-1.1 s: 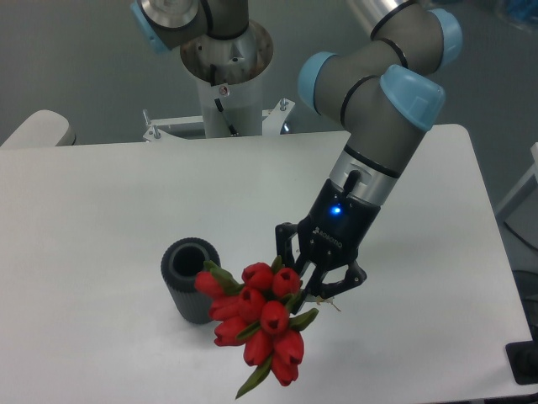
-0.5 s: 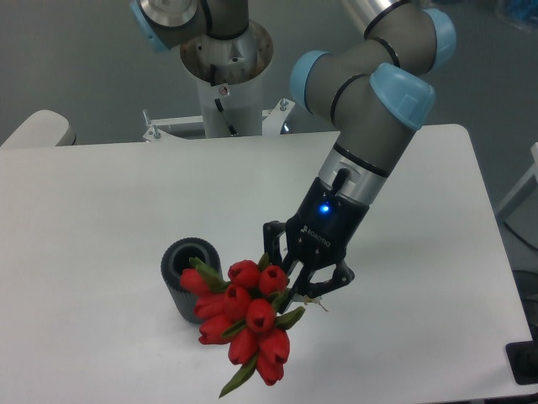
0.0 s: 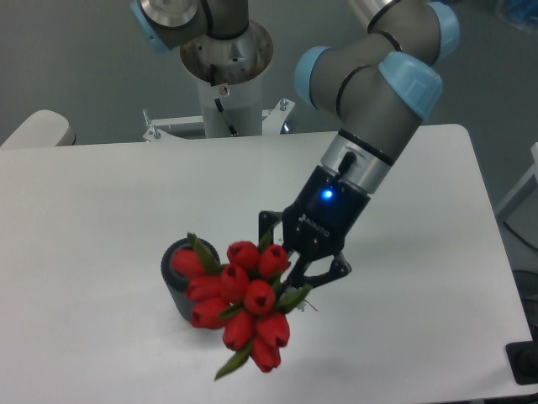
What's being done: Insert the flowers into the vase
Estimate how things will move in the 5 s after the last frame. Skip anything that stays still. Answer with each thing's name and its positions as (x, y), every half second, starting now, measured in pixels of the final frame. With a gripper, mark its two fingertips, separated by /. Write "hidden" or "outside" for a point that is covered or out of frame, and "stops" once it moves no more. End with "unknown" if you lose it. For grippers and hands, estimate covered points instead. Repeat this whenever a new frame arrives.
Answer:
red tulip bouquet: (240, 300) (200, 247) (162, 202) (131, 182) (123, 192) (129, 212) (140, 234) (150, 240) (164, 251) stops
gripper: (271, 303)/(265, 298) (222, 277)/(217, 272) (181, 225)/(175, 220) (154, 213)/(149, 208) (149, 224)/(144, 219) (158, 242)/(154, 237) (165, 257)/(162, 252) (178, 264)/(167, 250) (191, 271)/(170, 244) (214, 273)/(180, 231) (257, 267)/(219, 231)

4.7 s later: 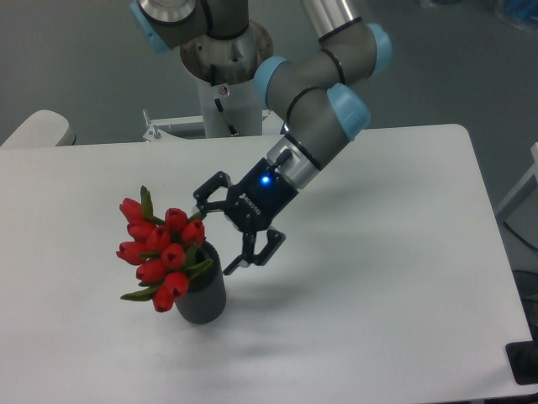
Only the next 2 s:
gripper: (224, 271)/(189, 231) (273, 262)/(233, 228) (338, 256)/(292, 228) (394, 241)/(345, 220) (442, 223)/(394, 201)

